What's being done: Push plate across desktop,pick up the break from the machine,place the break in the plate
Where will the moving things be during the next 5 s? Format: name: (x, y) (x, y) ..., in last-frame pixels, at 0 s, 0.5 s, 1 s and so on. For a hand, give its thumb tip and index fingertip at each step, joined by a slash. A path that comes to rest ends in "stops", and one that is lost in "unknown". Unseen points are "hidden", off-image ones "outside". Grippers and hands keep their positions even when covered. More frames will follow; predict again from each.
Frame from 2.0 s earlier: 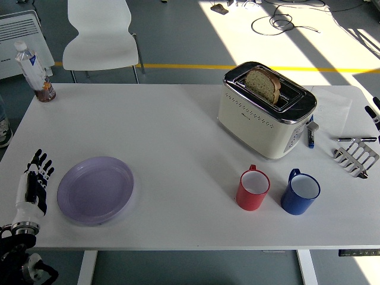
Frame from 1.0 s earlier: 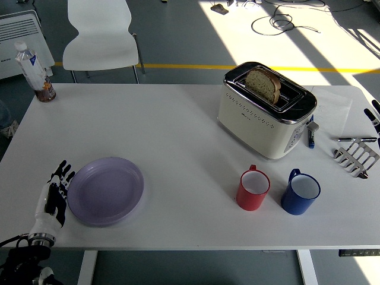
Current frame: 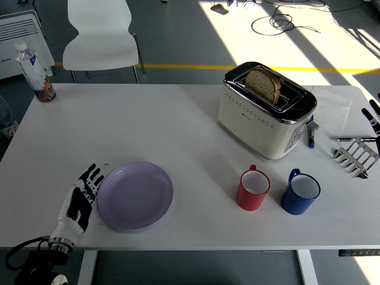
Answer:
purple plate: (135, 196) (148, 198) (159, 202) (169, 205) (173, 207) (178, 209) stops
left robot hand: (77, 188)/(94, 164) (86, 187)/(107, 163) (94, 186)/(118, 164) (103, 184)/(129, 164) (107, 183)/(136, 164) (111, 181)/(139, 163) (92, 170)/(118, 150) (35, 148)/(57, 120) (6, 154)/(18, 113) (0, 158)/(7, 114) (0, 162)/(8, 118)
right robot hand: (379, 121)/(379, 88) (379, 122)/(379, 88) (379, 122)/(379, 88) (379, 122)/(379, 88) (379, 122)/(379, 89) (379, 122)/(379, 89) (379, 113)/(378, 82) (366, 80)/(361, 57) (295, 58)/(305, 29) (258, 76)/(265, 46) (251, 83)/(260, 56)

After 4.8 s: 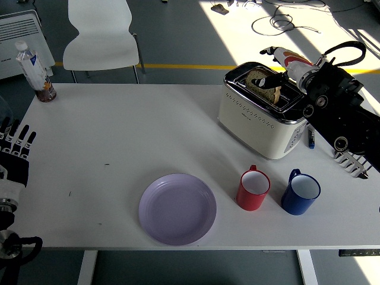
slice of bread: (261, 93) (261, 93) (261, 94) (260, 92) (268, 70) (278, 34) (230, 77) (202, 154) (189, 183) (179, 197) (178, 201)
left robot hand: (0, 161)/(8, 117) (0, 163)/(9, 120) (0, 166)/(11, 122) (0, 165)/(12, 122) (0, 164)/(11, 120) (0, 163)/(9, 120) (0, 165)/(8, 121) (0, 166)/(8, 122) (0, 167)/(9, 124) stops
right robot hand: (252, 81)/(260, 52) (251, 85)/(260, 62) (251, 86)/(259, 67) (255, 81)/(261, 67) (267, 56)/(268, 43) (279, 15)/(277, 7) (230, 58)/(228, 45) (197, 136)/(196, 121) (184, 164)/(184, 146) (175, 177)/(178, 157) (175, 182)/(177, 161)

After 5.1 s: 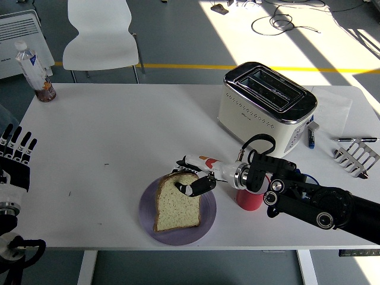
left robot hand: (0, 167)/(11, 123) (0, 166)/(9, 123) (0, 168)/(11, 126) (0, 166)/(13, 124) (0, 161)/(14, 120) (0, 156)/(11, 114) (0, 153)/(9, 110) (0, 154)/(9, 110) (0, 150)/(14, 109) (1, 141)/(17, 104) (0, 138)/(16, 101)
right robot hand: (175, 183)/(176, 162) (176, 182)/(178, 155) (176, 158)/(167, 132) (231, 105)/(216, 60) (321, 77)/(305, 36) (374, 93)/(367, 59) (379, 110)/(375, 76) (379, 112)/(375, 78) (379, 110)/(378, 76) (379, 106)/(379, 72) (379, 105)/(379, 71)

